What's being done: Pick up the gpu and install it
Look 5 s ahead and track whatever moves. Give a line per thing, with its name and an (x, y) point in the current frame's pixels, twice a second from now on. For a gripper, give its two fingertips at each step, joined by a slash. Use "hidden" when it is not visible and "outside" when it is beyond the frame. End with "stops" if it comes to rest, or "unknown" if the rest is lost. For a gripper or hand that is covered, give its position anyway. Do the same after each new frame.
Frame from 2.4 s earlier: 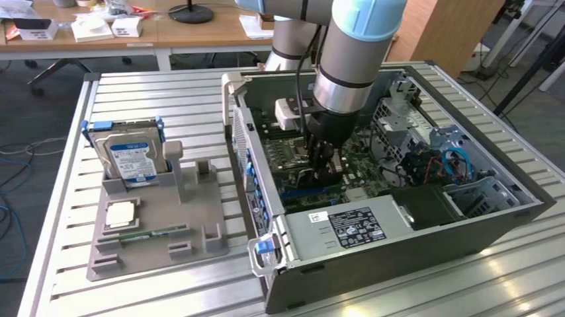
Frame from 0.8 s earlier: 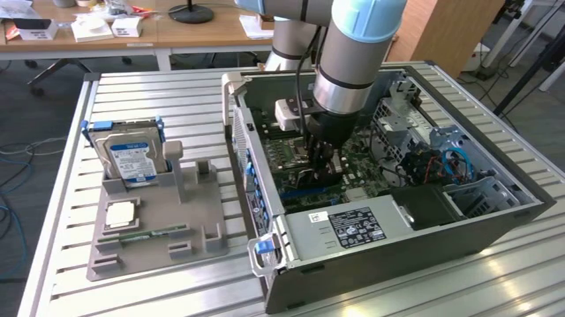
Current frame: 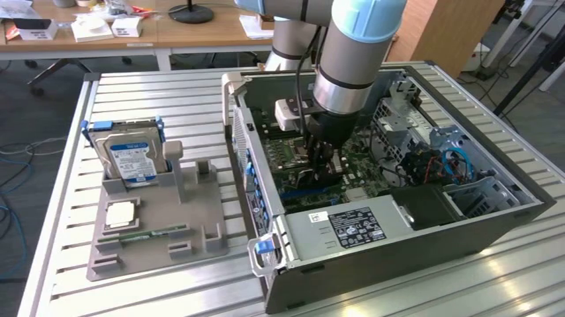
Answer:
gripper: (311, 175)/(314, 182) (310, 174)/(315, 184) (311, 173)/(315, 183) (311, 170)/(316, 180) (313, 164)/(317, 175) (315, 157)/(319, 168) (316, 151)/(321, 161) (318, 146)/(323, 156) (319, 141)/(324, 152) stops

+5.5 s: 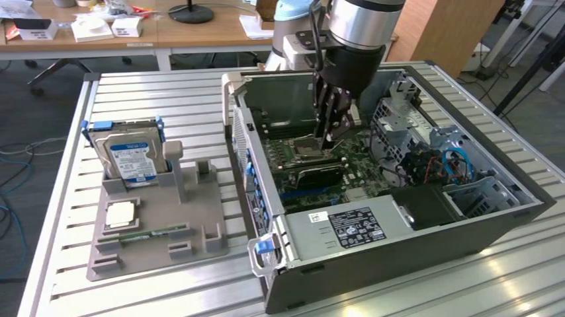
gripper: (320, 137)/(325, 148) (320, 138)/(325, 148) (323, 142)/(323, 143) (323, 142)/(323, 143) (323, 143)/(323, 143) (321, 147)/(321, 147) (320, 151)/(320, 151) (319, 155)/(319, 155) stops

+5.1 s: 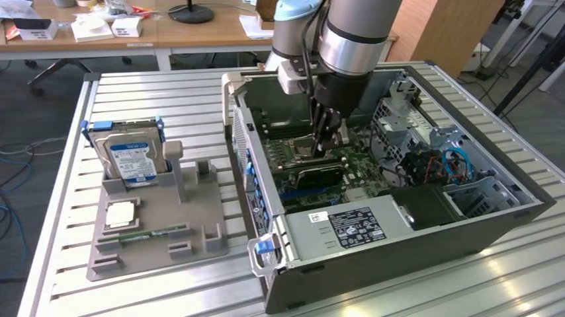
gripper: (317, 155)/(317, 155) (316, 158)/(316, 158) (315, 161)/(315, 161) (315, 163)/(315, 163) (315, 164)/(315, 164) stops

